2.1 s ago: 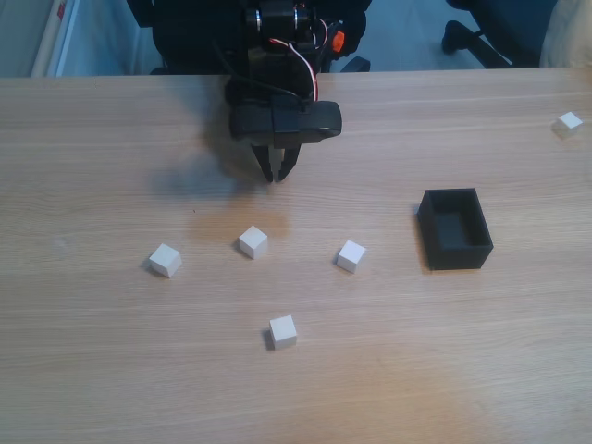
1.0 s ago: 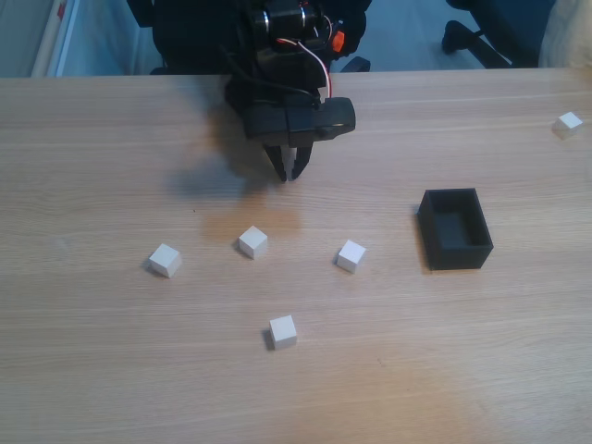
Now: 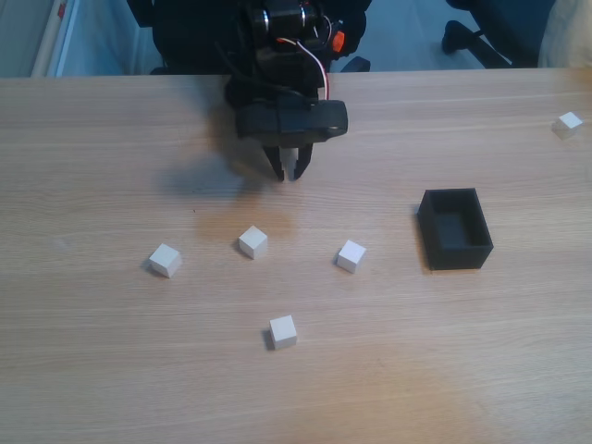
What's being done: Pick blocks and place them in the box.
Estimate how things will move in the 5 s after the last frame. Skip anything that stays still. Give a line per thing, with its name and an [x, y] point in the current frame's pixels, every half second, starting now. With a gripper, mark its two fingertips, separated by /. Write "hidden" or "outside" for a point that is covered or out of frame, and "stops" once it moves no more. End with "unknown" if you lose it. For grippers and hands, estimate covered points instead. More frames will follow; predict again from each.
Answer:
white cube block: [351, 256] [351, 256] [351, 256] [351, 256] hidden hidden hidden hidden [470, 179] [460, 194] [447, 213]
gripper: [284, 175]/[288, 175] [304, 177]/[321, 176] [329, 208]/[368, 213] [330, 230]/[369, 241] [339, 249]/[374, 261] [341, 255]/[363, 262] [345, 254]/[355, 257] [398, 178]/[410, 177] [462, 172]/[474, 170] [463, 189]/[492, 184] [357, 147]/[380, 142]

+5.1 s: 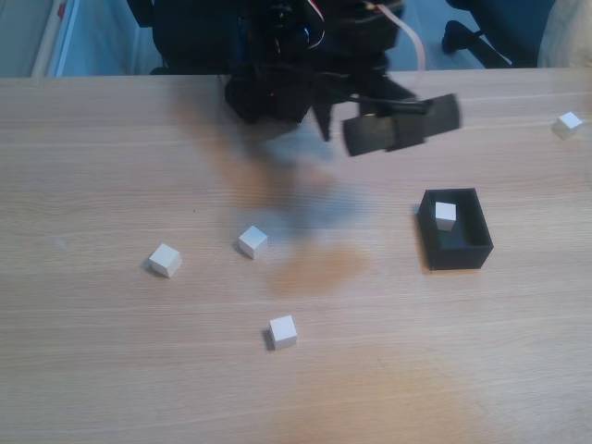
white cube block: [253, 242] [253, 242] [253, 242] hidden hidden hidden hidden [314, 194] [381, 178] [448, 181] [458, 198]
gripper: [331, 142]/[353, 137] [287, 189]/[323, 186] [242, 239]/[278, 243] [241, 246]/[276, 252] [242, 250]/[262, 254] [242, 249]/[262, 253] [241, 239]/[252, 241] [269, 223]/[280, 224] [384, 178]/[396, 175] [448, 181]/[459, 177] [463, 201]/[486, 193]

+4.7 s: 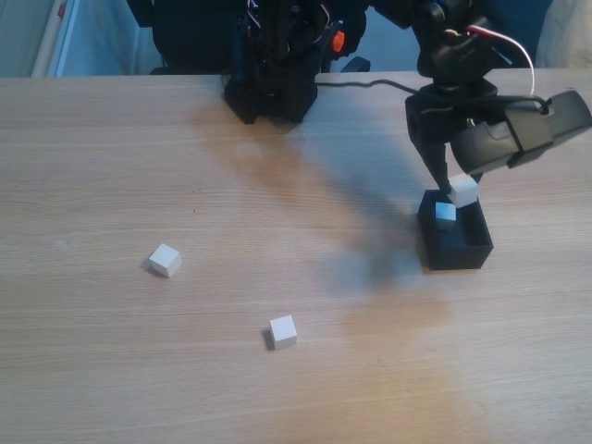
white cube block: [445, 216] [446, 227] [447, 236] stops
white cube block: [462, 190] [455, 204] [449, 216] stops
gripper: [457, 192]/[468, 188] [458, 201]/[484, 193] [342, 204]/[373, 202] [288, 216]/[323, 211] [278, 254]/[315, 249] [269, 290]/[307, 285] [263, 310]/[301, 306] [274, 323]/[309, 319] [274, 323]/[303, 319] [274, 332]/[297, 330] [275, 339]/[298, 338]

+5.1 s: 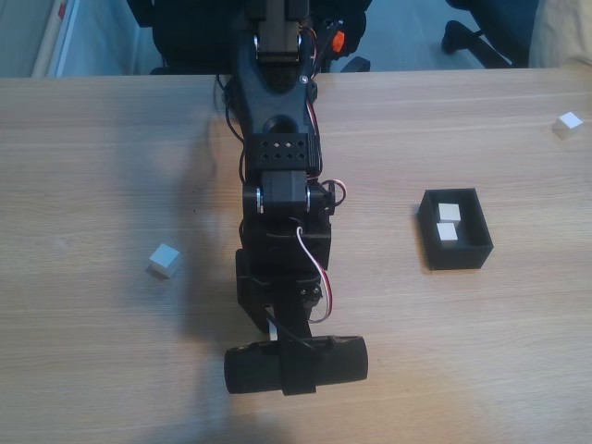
white cube block: [281, 332] [283, 323] [341, 247] [388, 224] [435, 200] [464, 199] [466, 231] [466, 244] stops
gripper: [275, 339]/[290, 338] [276, 335]/[289, 334] [330, 261]/[343, 259] [433, 173]/[444, 167] [453, 190]/[465, 184] [460, 193]/[483, 181] [372, 206]/[399, 197] [227, 217]/[255, 225] [191, 215]/[217, 229] [162, 248]/[189, 264] [154, 257]/[181, 274]

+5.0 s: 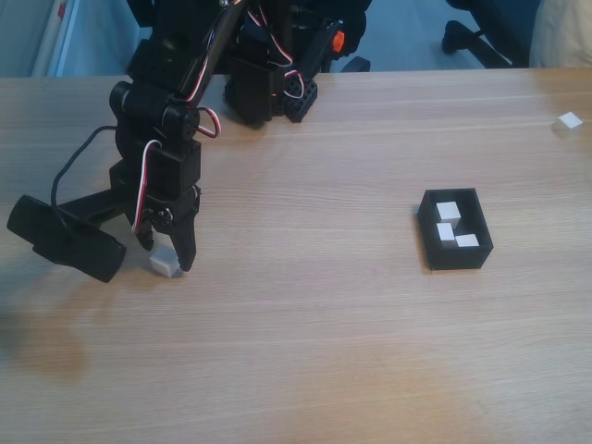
white cube block: [165, 261] [165, 261] [164, 258] [214, 224] [325, 175] [418, 164] [457, 186] [462, 216] stops
gripper: [154, 257]/[181, 274] [155, 261]/[177, 274] [165, 257]/[174, 262] [193, 232]/[203, 235] [321, 184]/[333, 183] [430, 150]/[440, 146] [458, 180]/[468, 175] [461, 202]/[482, 193] [411, 173]/[411, 173] [333, 170]/[333, 170] [286, 181]/[286, 181]

